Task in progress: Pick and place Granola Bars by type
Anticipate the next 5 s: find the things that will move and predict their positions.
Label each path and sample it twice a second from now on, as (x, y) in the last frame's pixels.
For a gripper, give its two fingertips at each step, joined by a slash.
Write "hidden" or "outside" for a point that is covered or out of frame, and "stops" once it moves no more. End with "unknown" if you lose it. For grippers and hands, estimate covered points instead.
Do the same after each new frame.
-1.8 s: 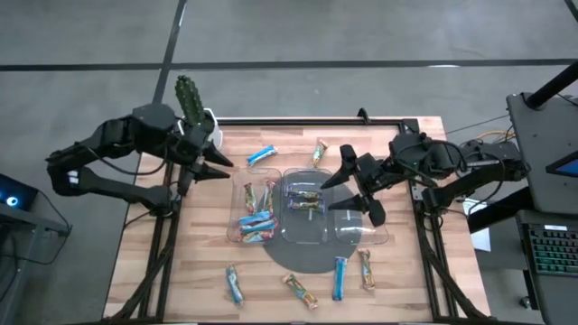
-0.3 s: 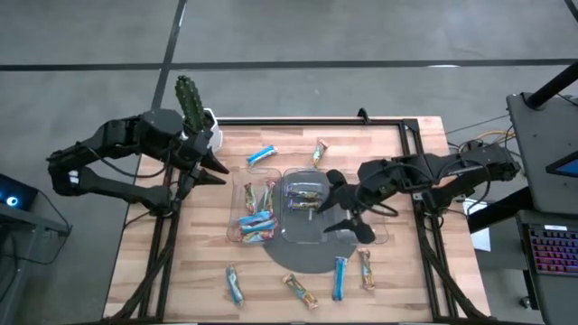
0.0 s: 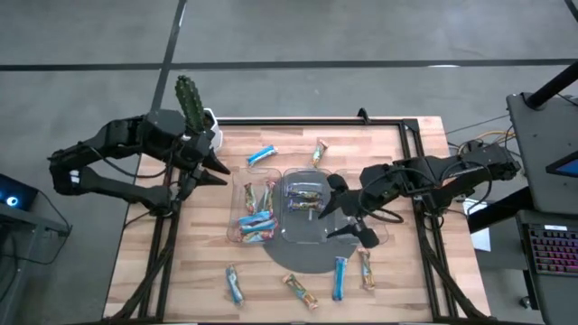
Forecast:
robot's right gripper: (327, 236)/(319, 220) (338, 242)/(329, 227) (341, 247)/(331, 232) (339, 244)/(330, 229) (339, 244)/(330, 229) (337, 245)/(328, 231) (340, 264)/(328, 254) (346, 278)/(333, 272) (345, 281)/(333, 276) (345, 280)/(334, 275) (341, 279)/(339, 277)

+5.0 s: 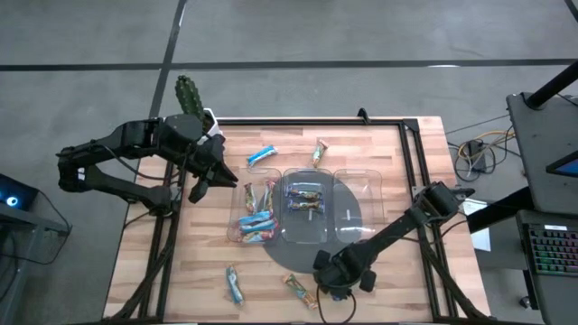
blue granola bar: (340, 279) (337, 279) (315, 230) (303, 213) (304, 213) (306, 216) (307, 224) stops
robot's left gripper: (237, 182)/(236, 185) (237, 182)/(236, 185) (238, 181)/(237, 185) (238, 181)/(237, 185) (238, 180)/(238, 183) (239, 180)/(238, 184) (239, 180)/(238, 184) (238, 182)/(238, 182) (238, 180)/(238, 180) (236, 175)/(236, 175) (229, 174)/(229, 174)
robot's right gripper: (341, 279)/(339, 277) (337, 277)/(335, 275) (314, 232)/(313, 230) (301, 216)/(301, 213) (308, 219)/(307, 217) (306, 218)/(307, 216) (306, 220)/(308, 214) (302, 217)/(302, 212) (292, 205)/(292, 205) (308, 185)/(308, 185) (323, 179)/(323, 179)

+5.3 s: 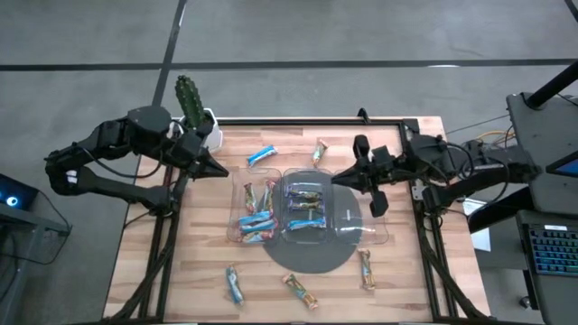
robot's left gripper: (229, 174)/(229, 174) (231, 175)/(231, 175) (236, 180)/(236, 180) (235, 188)/(234, 188) (249, 191)/(245, 197) (253, 191)/(249, 199) (253, 191)/(249, 199) (255, 189)/(251, 197) (261, 193)/(257, 200) (265, 194)/(261, 202) (265, 193)/(260, 205)

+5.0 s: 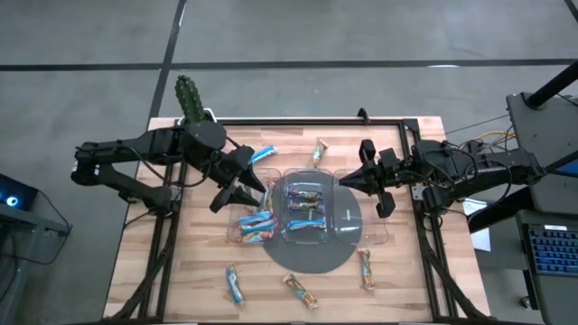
robot's left gripper: (265, 193)/(260, 205) (243, 231)/(233, 243) (229, 257)/(219, 269) (233, 260)/(221, 268) (246, 281)/(235, 290) (258, 267)/(249, 276) (260, 232)/(256, 244) (258, 244)/(251, 257) (245, 273)/(234, 282) (238, 276)/(227, 283) (236, 277)/(227, 283)

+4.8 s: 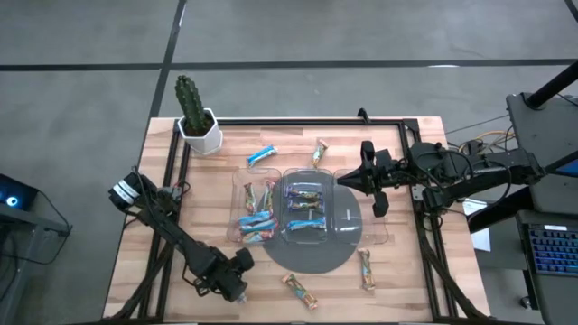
light blue granola bar: (236, 285) (237, 286) hidden (281, 236) (312, 193) (345, 179) (364, 189) (360, 190) (356, 191) stops
robot's left gripper: (237, 276)/(226, 282) (237, 282)/(234, 285) (238, 275)/(237, 277) (275, 225)/(275, 227) (304, 190)/(304, 192) (339, 179)/(339, 180) (359, 189)/(359, 190) (355, 187)/(355, 188) (357, 181)/(359, 187) (348, 196)/(347, 199) (322, 219)/(322, 219)
robot's right gripper: (337, 180)/(337, 180) (337, 181)/(337, 181) (337, 182)/(337, 182) (354, 184)/(354, 184) (408, 166)/(408, 166) (419, 158)/(419, 158) (411, 161)/(411, 161) (409, 161)/(409, 161) (408, 161)/(408, 161) (407, 161)/(407, 161) (399, 160)/(399, 160)

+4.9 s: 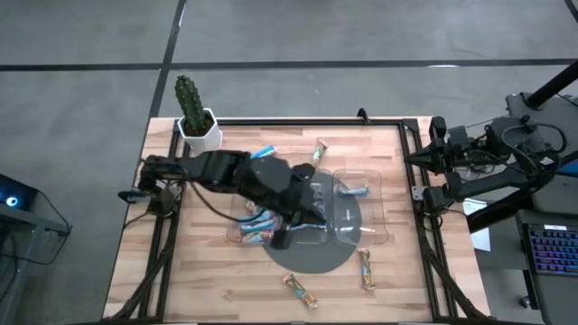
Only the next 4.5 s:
robot's left gripper: (324, 220)/(324, 220) (302, 204)/(302, 204) (267, 191)/(267, 191) (246, 178)/(246, 178) (247, 180)/(247, 180) (247, 180)/(247, 180) (247, 181)/(247, 181) (244, 186)/(244, 186) (237, 191)/(237, 191) (235, 190)/(235, 190)
robot's right gripper: (403, 160)/(403, 160) (381, 165)/(381, 165) (368, 177)/(368, 177) (347, 202)/(347, 202) (352, 256)/(347, 246) (374, 290)/(370, 279) (365, 287)/(365, 279) (357, 293)/(362, 288) (360, 290)/(372, 288) (368, 282)/(382, 280)

